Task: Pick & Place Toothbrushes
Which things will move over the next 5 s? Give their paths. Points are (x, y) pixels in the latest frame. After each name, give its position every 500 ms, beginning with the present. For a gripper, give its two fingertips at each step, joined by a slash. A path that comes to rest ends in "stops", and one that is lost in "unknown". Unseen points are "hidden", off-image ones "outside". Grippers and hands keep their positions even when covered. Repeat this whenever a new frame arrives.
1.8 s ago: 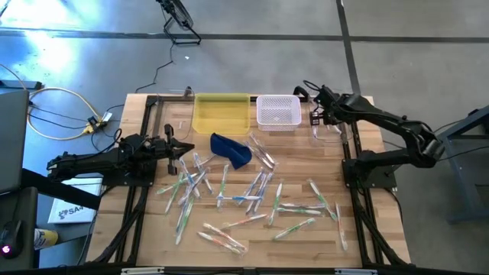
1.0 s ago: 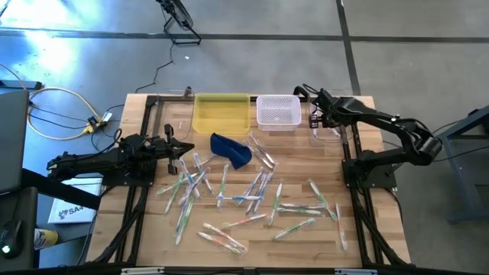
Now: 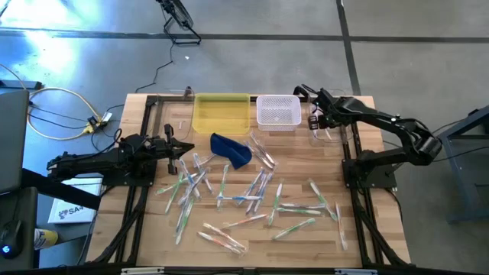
robot's right gripper: (323, 123)/(329, 123) (323, 115)/(326, 114) (307, 119)/(307, 119) (288, 134)/(288, 134) (297, 154)/(297, 154) (306, 171)/(306, 171) (316, 182)/(316, 182) (318, 191)/(318, 191) (317, 191)/(320, 189) (315, 193)/(320, 189) (314, 194)/(319, 191)

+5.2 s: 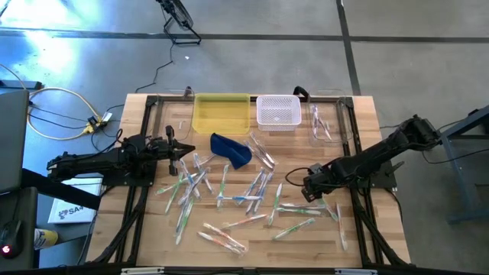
wrapped green toothbrush: (323, 199) (323, 199) (324, 199) (320, 194) (315, 189) (313, 187) (301, 176) (283, 152) (280, 133) (279, 125) (272, 114)
robot's right gripper: (314, 194)/(320, 191) (316, 194)/(321, 192) (318, 192)/(318, 192) (310, 185)/(311, 185) (308, 177)/(308, 177) (306, 174)/(307, 174) (295, 169)/(295, 168) (280, 141)/(280, 141) (280, 126)/(281, 125) (280, 119)/(281, 118) (270, 105)/(271, 104)

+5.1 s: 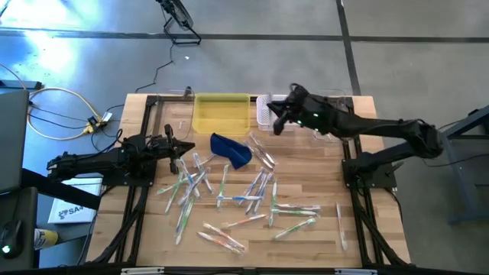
robot's right gripper: (267, 104)/(268, 103) (270, 92)/(270, 91) (272, 95)/(272, 94) (275, 99)/(276, 98) (274, 106)/(274, 106) (273, 112)/(274, 111) (273, 112)/(276, 106) (267, 111)/(269, 107) (262, 130)/(262, 129) (260, 153)/(260, 153) (289, 173)/(289, 173)

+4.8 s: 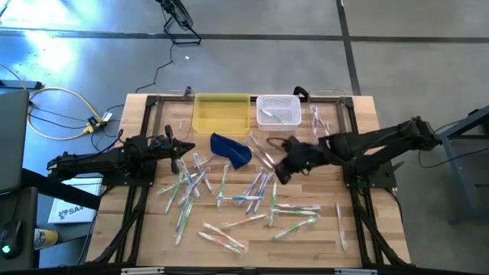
robot's right gripper: (276, 168)/(276, 168) (291, 176)/(291, 176) (292, 179)/(292, 179) (303, 183)/(303, 183) (326, 209)/(326, 209) (342, 215)/(342, 215) (344, 220)/(344, 220) (340, 219)/(340, 219) (337, 222)/(337, 222) (334, 215)/(334, 215) (336, 209)/(336, 209)

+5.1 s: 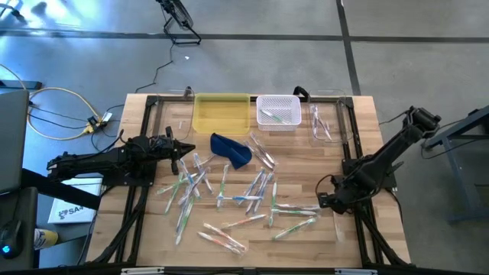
wrapped orange toothbrush: (336, 218) (336, 219) (335, 218) (334, 219) (332, 217) (327, 211) (322, 205) (301, 183) (281, 167) (272, 158) (268, 156)
robot's left gripper: (195, 146)/(195, 147) (195, 146)/(195, 147) (195, 146)/(195, 147) (195, 146)/(195, 147) (195, 146)/(195, 147) (195, 145)/(195, 146) (194, 141)/(194, 141) (195, 144)/(195, 145) (207, 142)/(207, 143) (225, 142)/(225, 143) (229, 140)/(229, 141)
robot's right gripper: (335, 209)/(335, 209) (328, 214)/(328, 214) (331, 217)/(338, 216) (330, 218)/(336, 218) (332, 218)/(333, 218) (332, 212)/(332, 212) (319, 201)/(319, 201) (295, 183)/(296, 183) (279, 163)/(279, 163) (270, 158)/(270, 158) (268, 155)/(268, 155)

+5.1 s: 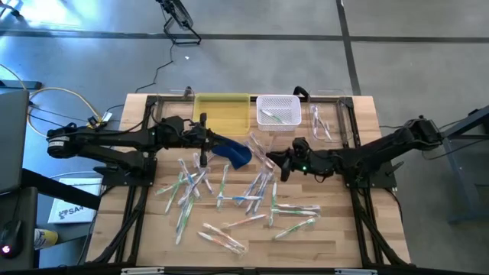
wrapped orange toothbrush: (267, 156) (264, 150) (258, 154) (257, 155) stops
robot's left gripper: (229, 140)/(229, 141) (229, 139)/(229, 140) (229, 137)/(230, 142) (231, 137)/(231, 145) (236, 139)/(235, 148) (240, 139)/(239, 148) (256, 143)/(254, 152) (256, 143)/(255, 151) (256, 143)/(255, 151) (264, 147)/(262, 156) (264, 149)/(263, 152)
robot's right gripper: (267, 153)/(267, 153) (263, 150)/(263, 149) (257, 154)/(257, 154) (257, 152)/(257, 152) (256, 147)/(256, 147) (256, 147)/(256, 147) (256, 149)/(256, 149) (256, 155)/(256, 155) stops

